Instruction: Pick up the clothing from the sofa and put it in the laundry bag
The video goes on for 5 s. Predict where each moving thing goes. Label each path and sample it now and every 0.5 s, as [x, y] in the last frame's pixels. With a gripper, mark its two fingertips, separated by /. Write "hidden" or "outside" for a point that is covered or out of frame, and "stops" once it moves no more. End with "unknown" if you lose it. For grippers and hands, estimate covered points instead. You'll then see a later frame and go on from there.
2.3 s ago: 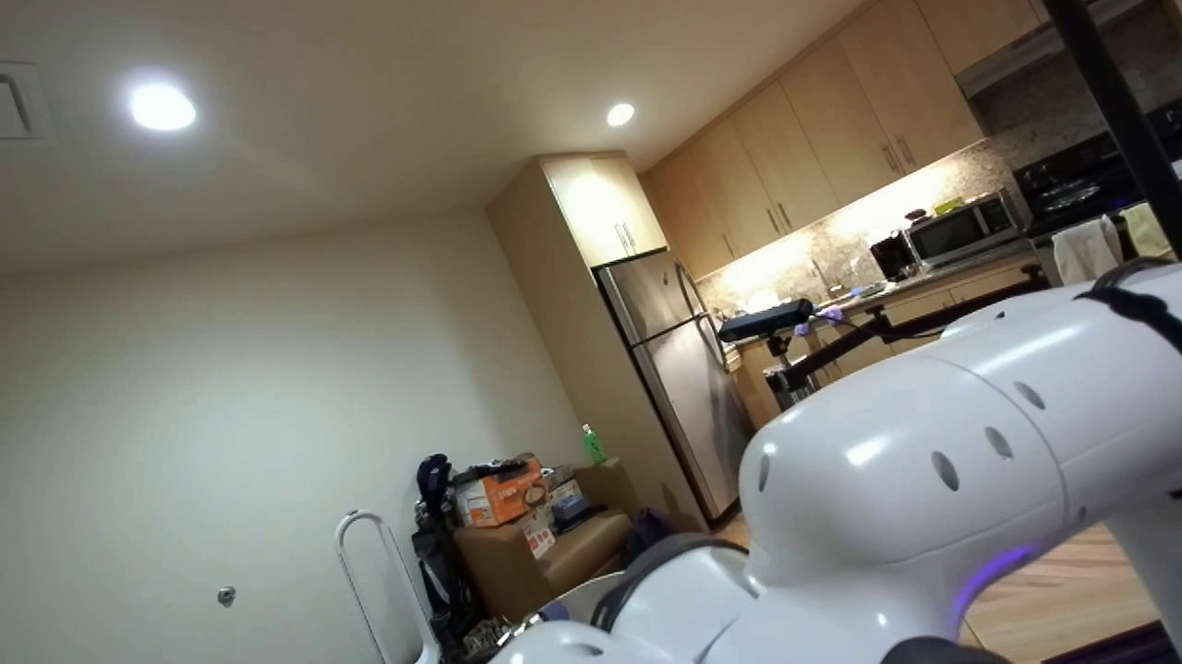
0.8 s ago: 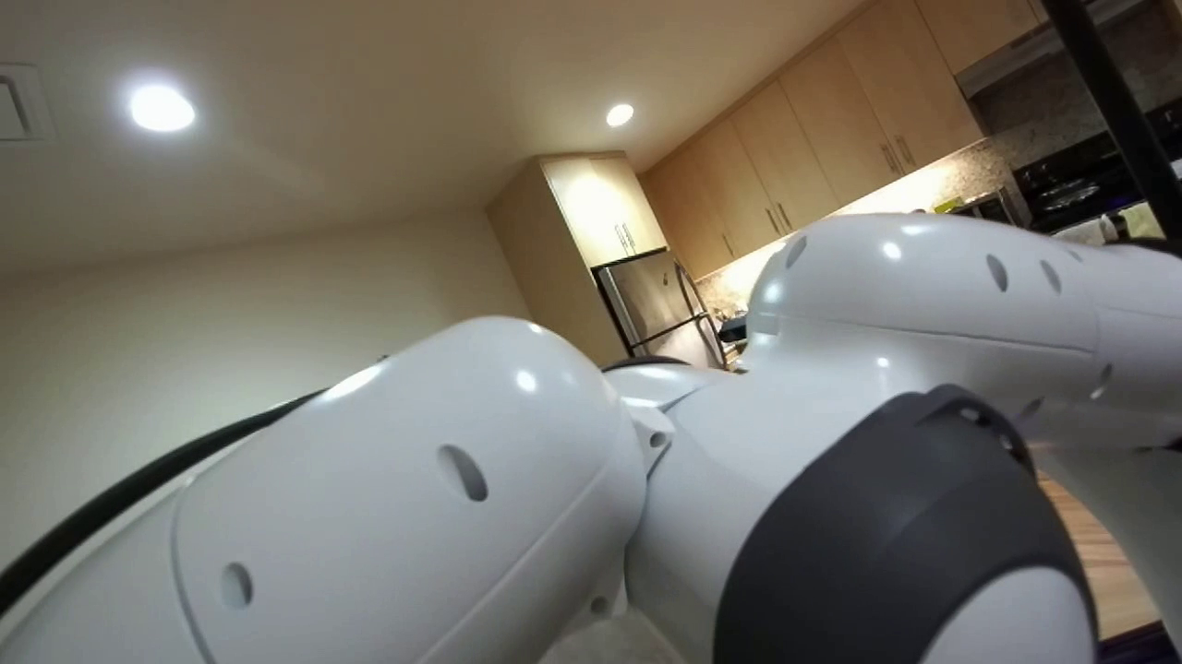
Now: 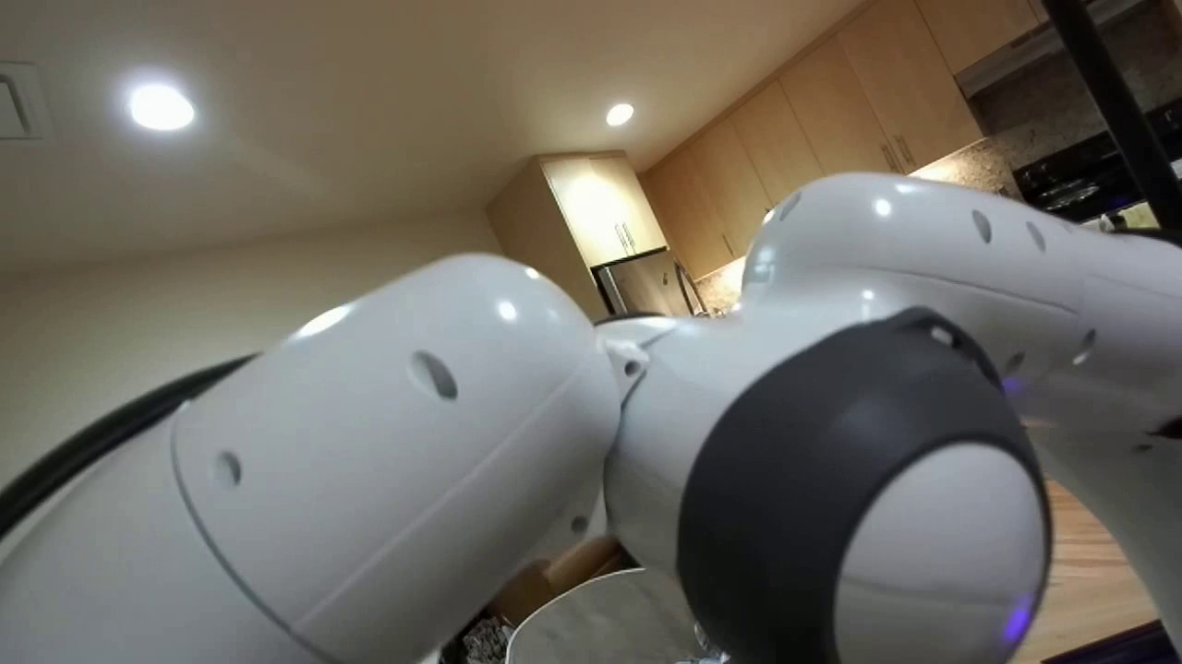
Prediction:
light blue garment: hidden hidden hidden hidden hidden hidden [510, 525] [577, 475] [559, 543] [617, 536] [623, 537]
white garment: hidden hidden hidden hidden hidden hidden [452, 563] [527, 541] [435, 566] [570, 573] [590, 571]
gripper: outside outside outside outside [376, 604]/[375, 608] [376, 570]/[374, 574] [433, 359]/[431, 360] [454, 343]/[452, 344] [500, 364]/[499, 365] [547, 392]/[545, 393] [552, 404]/[551, 405]

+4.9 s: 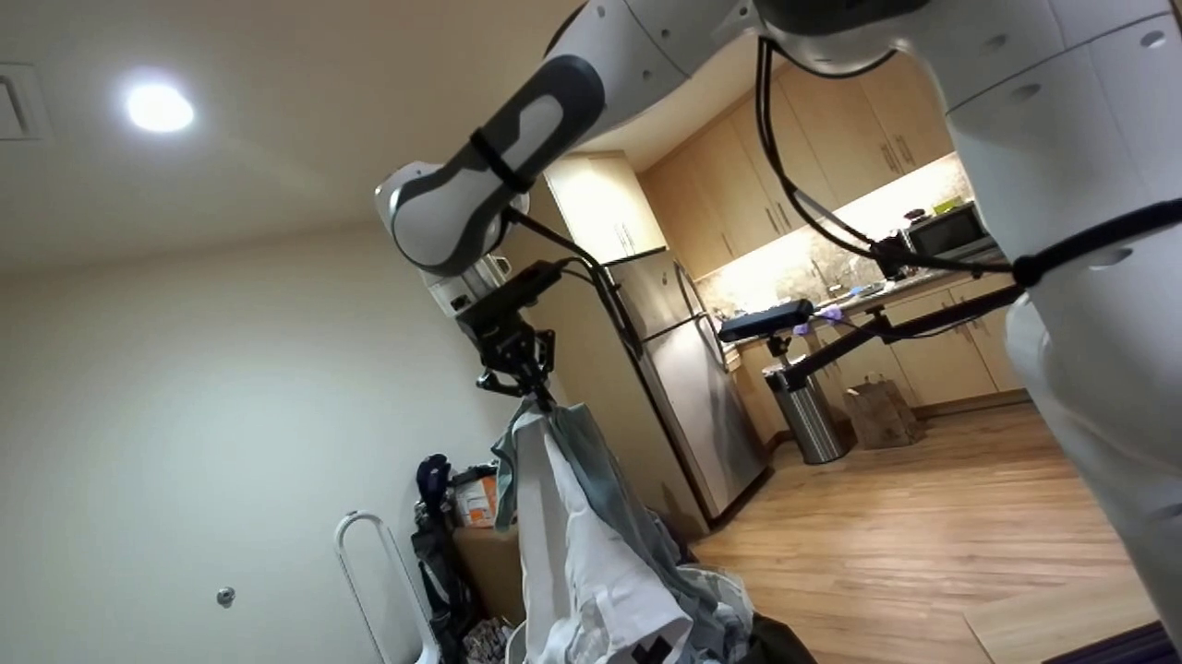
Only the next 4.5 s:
light blue garment: [617, 542] [640, 521] [658, 483] [650, 490] [655, 497] [666, 512] [674, 542] [672, 556] [661, 590] [659, 600]
white garment: [587, 579] [603, 546] [676, 494] [665, 518] [667, 545] [681, 561] [675, 596] [669, 610] [650, 626] [649, 636]
gripper: [551, 406]/[549, 407] [570, 363]/[569, 364] [590, 338]/[589, 339] [582, 348]/[581, 349] [596, 364]/[595, 366] [610, 394]/[609, 395] [634, 462]/[634, 464] [634, 468]/[633, 469] [611, 536]/[609, 538] [613, 570]/[612, 572]

